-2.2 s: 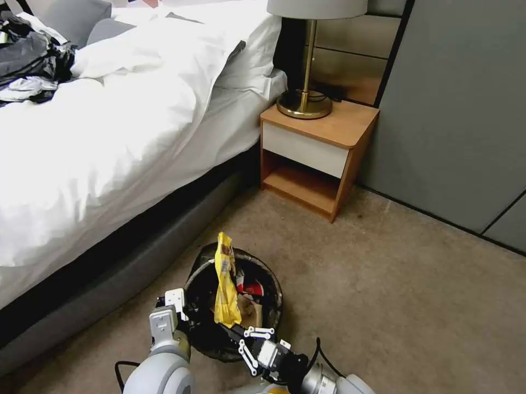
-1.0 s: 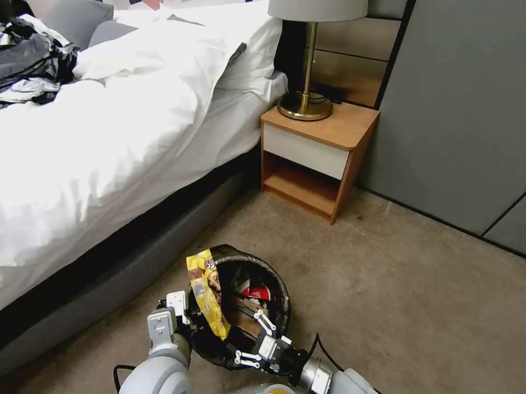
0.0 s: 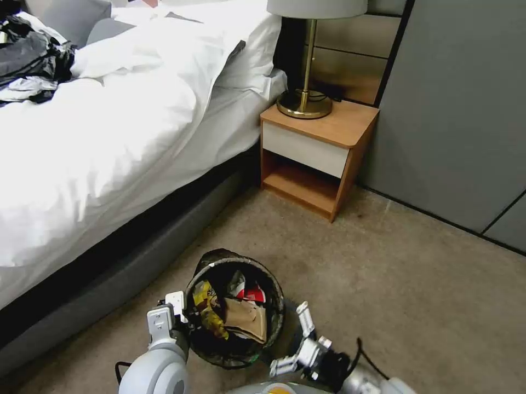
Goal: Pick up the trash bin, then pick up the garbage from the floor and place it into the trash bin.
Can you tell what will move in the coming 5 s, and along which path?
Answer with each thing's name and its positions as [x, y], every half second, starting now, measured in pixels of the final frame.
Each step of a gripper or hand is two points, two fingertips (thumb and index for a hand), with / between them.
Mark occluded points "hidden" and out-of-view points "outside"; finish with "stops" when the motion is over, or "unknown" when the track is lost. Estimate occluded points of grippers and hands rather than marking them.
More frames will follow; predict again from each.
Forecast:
yellow snack wrapper: [210, 309] [207, 311] [205, 311] [208, 314] [209, 318] [209, 319] [209, 323] stops
trash bin with black liner: [233, 309] [231, 310] [230, 310] [232, 313] [235, 318] [235, 320] [235, 324] stops
human hand on the left: outside outside outside outside outside outside outside [88, 47]/[91, 50] [180, 31]/[184, 33] [257, 22]/[261, 24] [338, 21]/[343, 24]
human hand on the right: outside outside outside outside outside outside outside [97, 40]/[107, 50] [188, 32]/[194, 41] [263, 25]/[267, 33] [344, 22]/[346, 29]
robot's left gripper: [191, 303]/[191, 303] [187, 305]/[187, 305] [185, 304]/[185, 304] [188, 308]/[188, 308] [190, 311]/[190, 311] [189, 311]/[189, 311] [189, 315]/[189, 315] stops
robot's right gripper: [265, 310]/[244, 358] [356, 225]/[311, 245] [383, 253]/[341, 257] [385, 248]/[342, 252] [383, 247]/[340, 252] [379, 248]/[336, 253] [374, 247]/[332, 254] [372, 248]/[330, 255] stops

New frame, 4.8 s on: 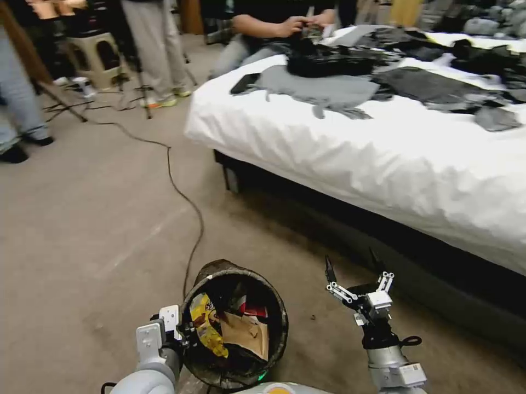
yellow snack wrapper: [208, 325] [207, 323] [205, 319] [204, 311] [205, 306] [207, 297] [211, 305] [215, 314] [217, 310] [217, 295] [218, 276]
trash bin with black liner: [234, 326] [233, 325] [232, 319] [231, 311] [232, 306] [231, 295] [233, 302] [236, 309] [234, 301] [231, 283] [234, 270]
human hand on the left: [306, 19]/[311, 21] [387, 25]/[391, 29] outside outside outside outside outside outside outside outside outside
human hand on the right: [310, 21]/[312, 27] [395, 24]/[395, 31] outside outside outside outside outside outside outside outside outside
robot's left gripper: [188, 318]/[188, 318] [187, 316]/[187, 316] [185, 311]/[185, 311] [184, 306]/[185, 306] [186, 302]/[187, 302] [189, 292]/[189, 292] [191, 302]/[191, 302] [195, 317]/[195, 317] [199, 316]/[199, 316] [199, 311]/[203, 308] [188, 298]/[208, 283]
robot's right gripper: [369, 249]/[327, 257] [369, 249]/[327, 257] [368, 249]/[327, 257] [369, 251]/[327, 258] [368, 251]/[327, 259] [369, 252]/[327, 260] [359, 253]/[319, 263] [352, 254]/[312, 264] [346, 256]/[306, 267] [343, 261]/[303, 273] [337, 265]/[297, 278]

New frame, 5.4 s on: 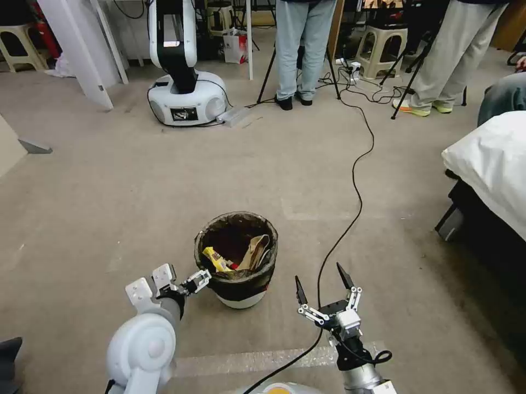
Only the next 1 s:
robot's left gripper: [174, 288]/[206, 268] [132, 266]/[176, 257] [151, 288]/[194, 285]
robot's right gripper: [337, 265]/[297, 279] [347, 258]/[306, 267] [360, 246]/[316, 251]

